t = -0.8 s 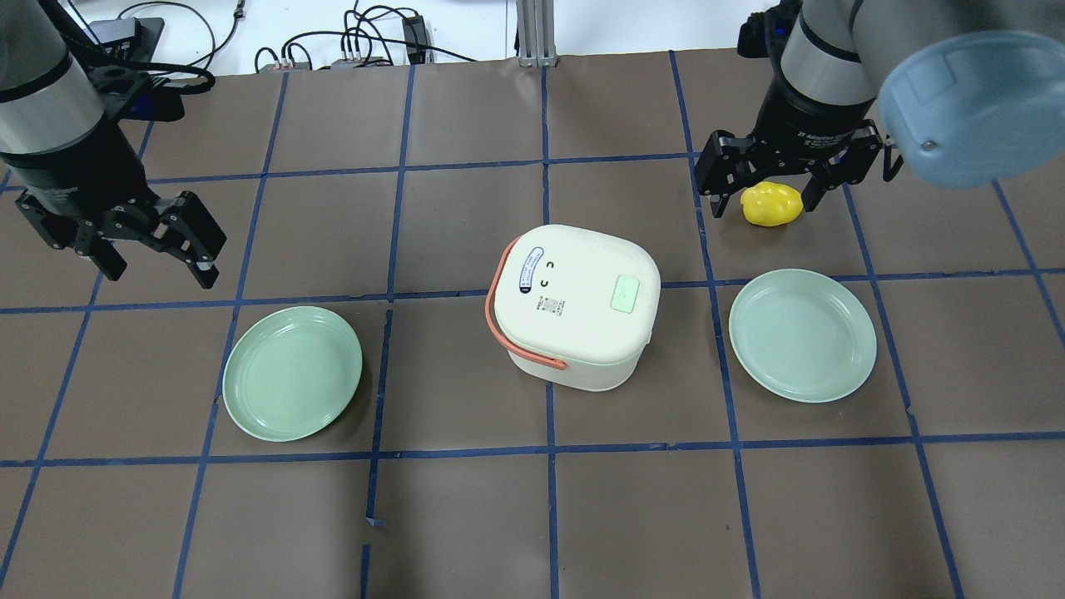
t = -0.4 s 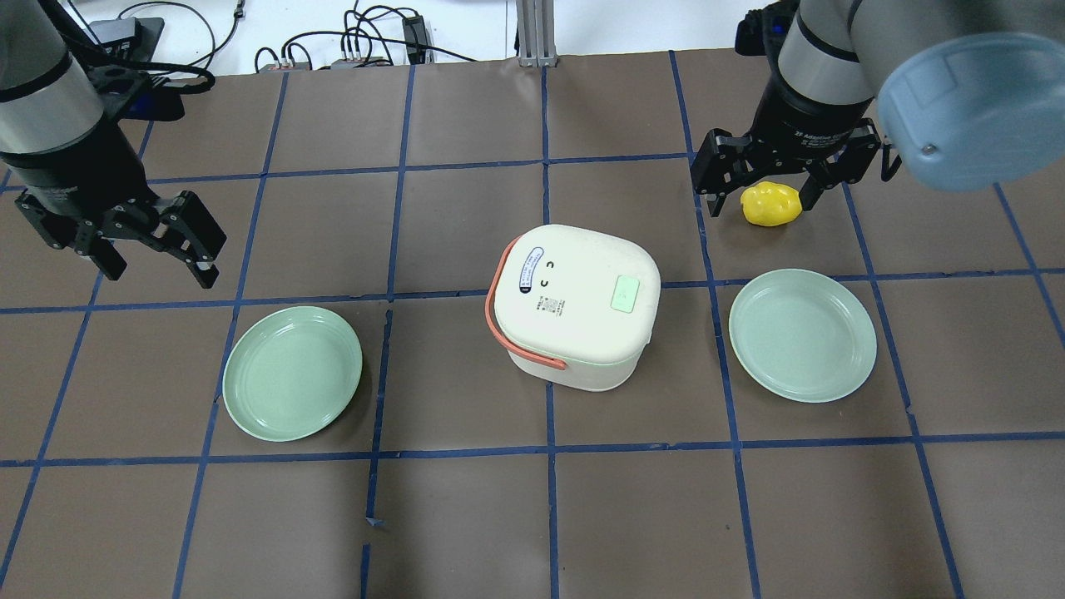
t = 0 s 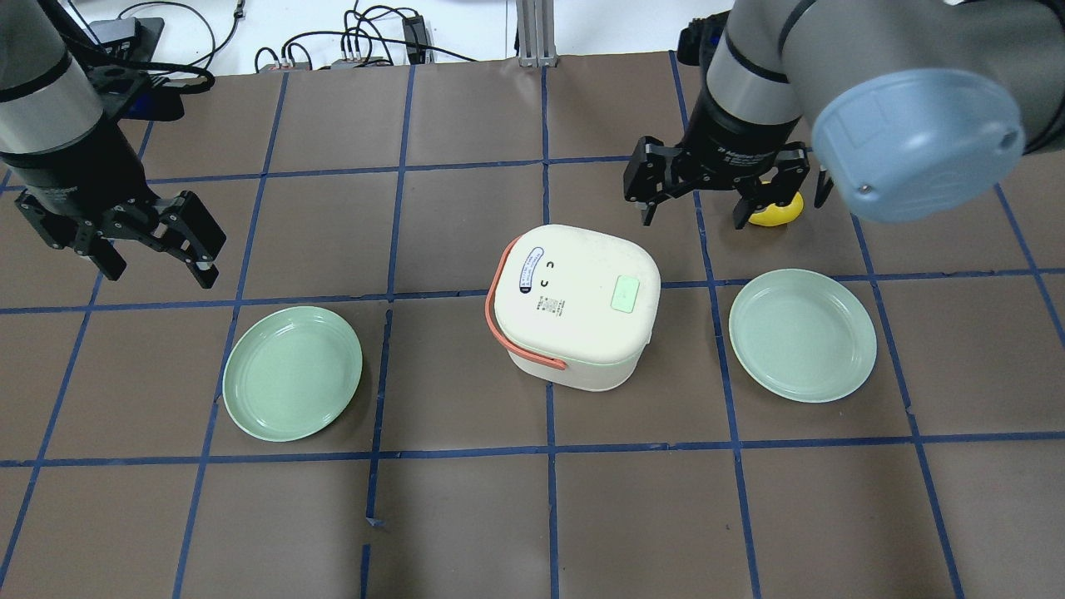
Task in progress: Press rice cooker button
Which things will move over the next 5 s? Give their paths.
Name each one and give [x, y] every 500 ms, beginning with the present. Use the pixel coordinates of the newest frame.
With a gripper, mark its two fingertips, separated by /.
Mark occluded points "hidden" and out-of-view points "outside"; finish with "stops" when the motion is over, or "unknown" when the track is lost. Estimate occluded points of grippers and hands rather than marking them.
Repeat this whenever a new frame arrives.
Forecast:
white rice cooker lid: [577, 293] [577, 293] [577, 293] [577, 293] [577, 293] [577, 293] [579, 294] [575, 287] [505, 236] stops
robot's right gripper: [650, 219]/[734, 222] [626, 258]/[669, 262] [645, 283]/[645, 283] [634, 284]/[634, 284] [627, 279]/[627, 279] [626, 284]/[626, 284] [626, 289]/[626, 289] [623, 268]/[632, 269] [615, 177]/[696, 186] [690, 141]/[780, 140] [709, 144]/[798, 139]

